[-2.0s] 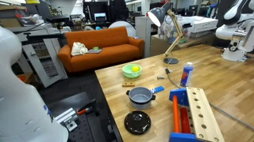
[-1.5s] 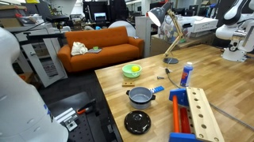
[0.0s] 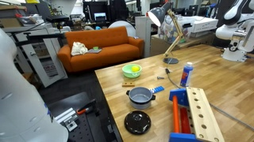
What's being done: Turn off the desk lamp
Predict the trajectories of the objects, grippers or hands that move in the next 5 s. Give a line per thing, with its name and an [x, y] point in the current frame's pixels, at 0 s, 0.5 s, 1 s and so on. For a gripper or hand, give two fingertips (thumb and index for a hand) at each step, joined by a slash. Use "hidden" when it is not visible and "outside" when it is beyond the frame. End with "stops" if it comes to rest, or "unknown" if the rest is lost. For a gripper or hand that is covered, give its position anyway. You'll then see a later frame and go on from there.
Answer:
gripper: [161, 5]/[140, 8] [162, 5]/[141, 7] [161, 5]/[140, 8] [157, 14]/[139, 13] [157, 16]/[139, 15] [156, 17]/[139, 16] [156, 22]/[142, 21] [159, 25]/[146, 23] [159, 25]/[147, 24] [163, 31]/[151, 28] [166, 34]/[156, 31]

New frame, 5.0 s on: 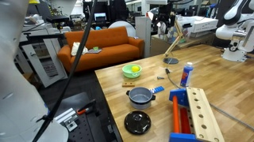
gripper: [166, 34]/[156, 31] [166, 33]/[156, 31] [167, 34]/[157, 31] [170, 40]/[159, 37] [171, 44]/[162, 41] [170, 46]/[166, 44] [168, 48]/[168, 48] [168, 47]/[168, 47] [168, 49]/[168, 49] [167, 53]/[167, 53] [167, 55]/[167, 55]

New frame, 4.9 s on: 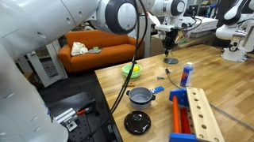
gripper: [167, 55]/[167, 55] [167, 55]/[167, 55] [166, 55]/[166, 55] [167, 57]/[167, 57] [167, 56]/[167, 56] [172, 53]/[172, 53] [172, 53]/[172, 53] [172, 53]/[172, 53] [170, 60]/[170, 60] [170, 62]/[170, 62] [170, 62]/[170, 62]

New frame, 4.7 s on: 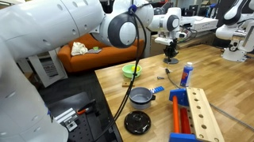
operator's hand: outside outside [17, 62]/[23, 62] [23, 67]/[33, 66] outside outside outside outside outside outside [28, 62]/[34, 61]
gripper: [170, 62]/[170, 62] [170, 63]/[170, 63] [171, 63]/[171, 63] [169, 64]/[169, 64] [168, 67]/[168, 67] [168, 67]/[168, 67] [168, 67]/[168, 67] [168, 67]/[168, 67] [166, 68]/[166, 68] [170, 68]/[170, 68] [169, 69]/[169, 69]

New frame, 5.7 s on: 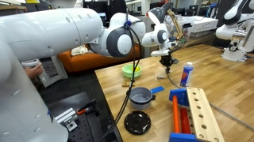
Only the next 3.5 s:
gripper: [169, 70]/[169, 70] [168, 70]/[168, 70] [167, 71]/[167, 71] [166, 71]/[166, 71] [161, 69]/[161, 69] [162, 62]/[162, 62] [160, 55]/[160, 55] [155, 55]/[155, 55]

